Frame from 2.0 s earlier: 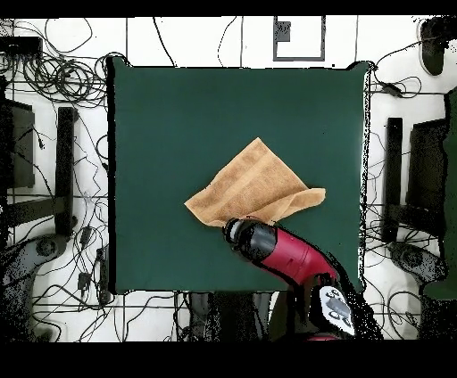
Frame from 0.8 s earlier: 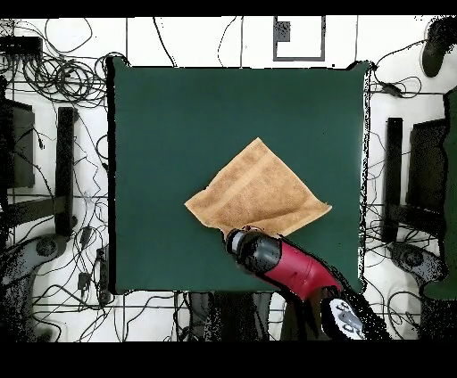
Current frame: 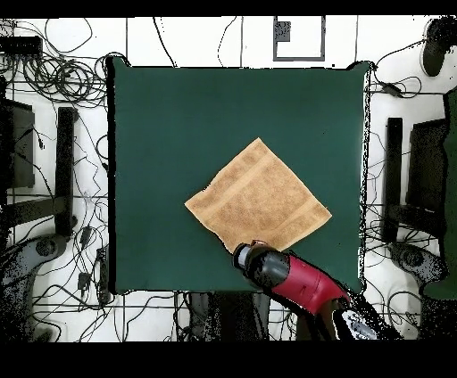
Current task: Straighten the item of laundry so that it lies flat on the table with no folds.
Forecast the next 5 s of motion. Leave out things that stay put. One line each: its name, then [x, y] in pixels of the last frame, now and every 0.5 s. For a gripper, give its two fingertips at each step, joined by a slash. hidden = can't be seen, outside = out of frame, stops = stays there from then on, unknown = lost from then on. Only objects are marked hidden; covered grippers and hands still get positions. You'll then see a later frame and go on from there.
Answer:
gripper: [256, 258]/[256, 258] [254, 257]/[254, 257] [260, 260]/[260, 260] [264, 264]/[264, 264] [264, 268]/[264, 269] [264, 265]/[261, 279] [263, 264]/[261, 278] [255, 258]/[253, 272] [253, 243]/[252, 257] [252, 224]/[251, 237] [245, 215]/[244, 229]

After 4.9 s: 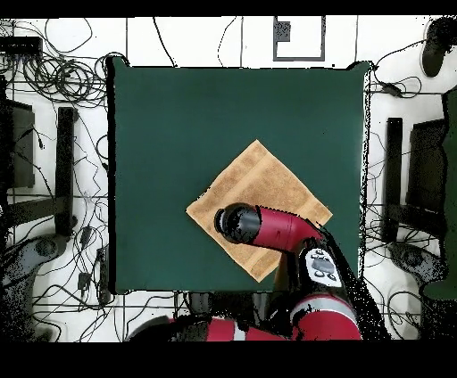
gripper: [247, 216]/[246, 229] [238, 216]/[238, 229] [235, 213]/[234, 226] [234, 208]/[233, 221] [226, 205]/[226, 218] [224, 204]/[223, 217] [223, 203]/[222, 217] [220, 201]/[219, 215] [218, 199]/[217, 212] stops

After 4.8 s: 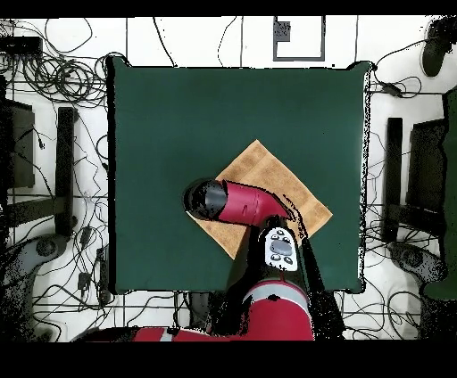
gripper: [218, 197]/[217, 210] [218, 198]/[217, 211] [218, 199]/[217, 212] [218, 199]/[217, 212] [218, 200]/[217, 213] [218, 200]/[217, 213] [216, 198]/[215, 211] [213, 190]/[212, 204] [210, 189]/[208, 202] [210, 191]/[208, 204] [208, 193]/[206, 206]

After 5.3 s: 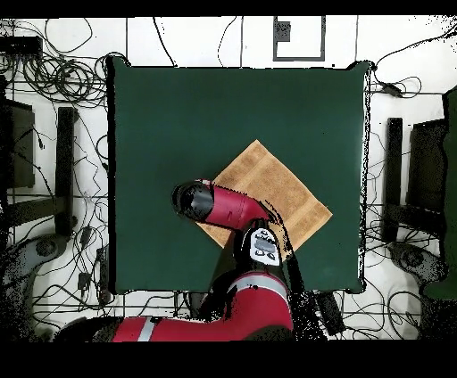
gripper: [207, 190]/[205, 203] [206, 188]/[204, 201] [205, 187]/[204, 200] [200, 187]/[199, 201] [206, 180]/[204, 194] [227, 185]/[223, 198] [228, 190]/[224, 203] [227, 192]/[224, 205] [226, 194]/[223, 207] [221, 191]/[222, 204] [228, 181]/[229, 194]

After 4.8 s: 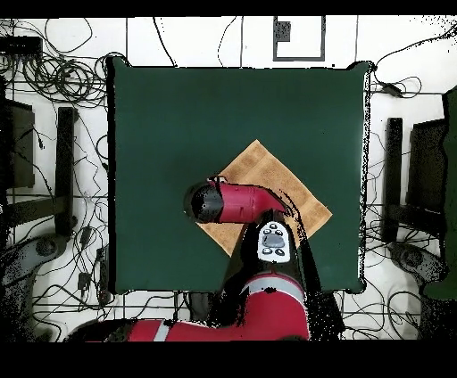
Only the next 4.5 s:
gripper: [225, 184]/[226, 198] [229, 176]/[230, 189] [231, 173]/[232, 186] [233, 171]/[234, 184] [235, 170]/[237, 183] [246, 163]/[252, 175] [256, 153]/[266, 162] [249, 144]/[260, 151] [246, 147]/[257, 154] [250, 151]/[261, 158]

